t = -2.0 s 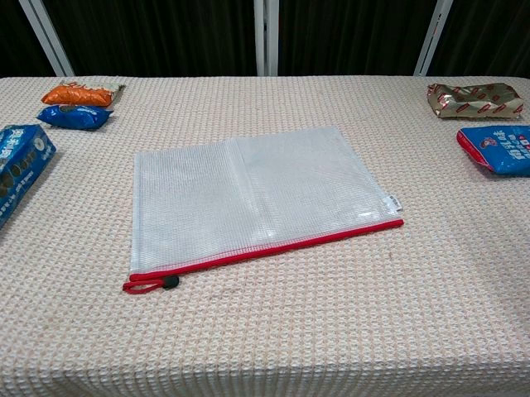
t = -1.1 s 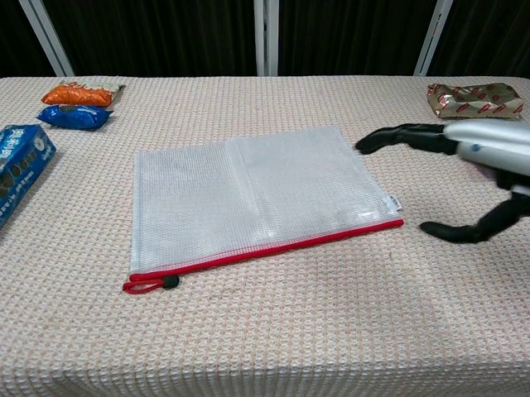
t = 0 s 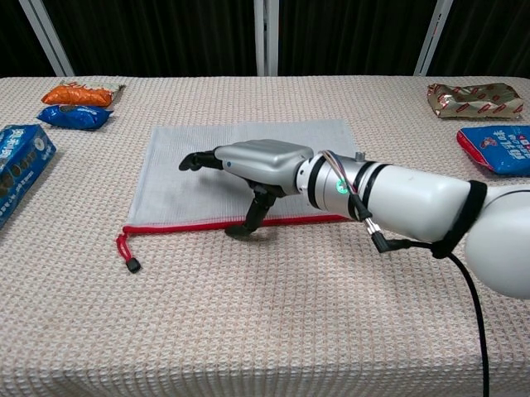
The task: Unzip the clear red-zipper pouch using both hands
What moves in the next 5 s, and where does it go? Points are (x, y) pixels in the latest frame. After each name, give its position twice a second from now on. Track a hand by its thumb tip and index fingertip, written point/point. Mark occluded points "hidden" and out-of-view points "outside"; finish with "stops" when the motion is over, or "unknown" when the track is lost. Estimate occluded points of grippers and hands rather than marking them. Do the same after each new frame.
clear mesh pouch with red zipper: (249, 175) (253, 168) (253, 168) (253, 168) (253, 168) (254, 168) (259, 169) (271, 169) (270, 166) stops
left robot hand: outside outside outside outside outside outside outside (38, 175)/(72, 103) (117, 184)/(151, 128) (147, 190)/(170, 149) (163, 187)/(174, 161)
right robot hand: (226, 231)/(185, 169) (173, 227)/(130, 191) (141, 244)/(107, 227) (135, 245)/(116, 236) (128, 241)/(122, 239) (122, 235)/(119, 233) (134, 201)/(129, 197) (154, 159)/(148, 156) (146, 144)/(140, 140) (138, 137)/(131, 132) (134, 131)/(127, 126)

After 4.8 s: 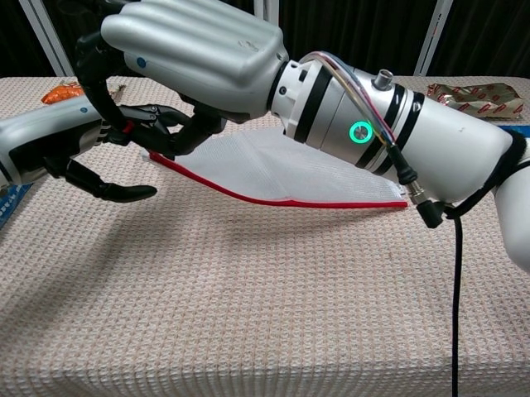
clear mesh pouch with red zipper: (269, 164) (269, 164) (266, 162) (260, 159) (255, 159) (250, 157) (243, 154) (240, 149) (244, 144) (260, 159) (275, 175)
left robot hand: (156, 191)/(172, 158) (171, 183)/(176, 164) (176, 172)/(174, 160) (167, 159)/(163, 144) (160, 149)/(155, 134) (152, 141)/(147, 127) (139, 136)/(133, 121) (129, 137)/(123, 123) (127, 143)/(120, 129) (132, 165)/(143, 132) (136, 185)/(164, 134)
right robot hand: (132, 132)/(125, 127) (136, 129)/(129, 124) (148, 133)/(140, 128) (176, 142)/(168, 136) (199, 144)/(192, 138) (216, 151)/(209, 144) (263, 160)/(256, 155) (345, 165)/(340, 160) (419, 163)/(414, 157) (442, 176)/(429, 167) (445, 189)/(425, 176)

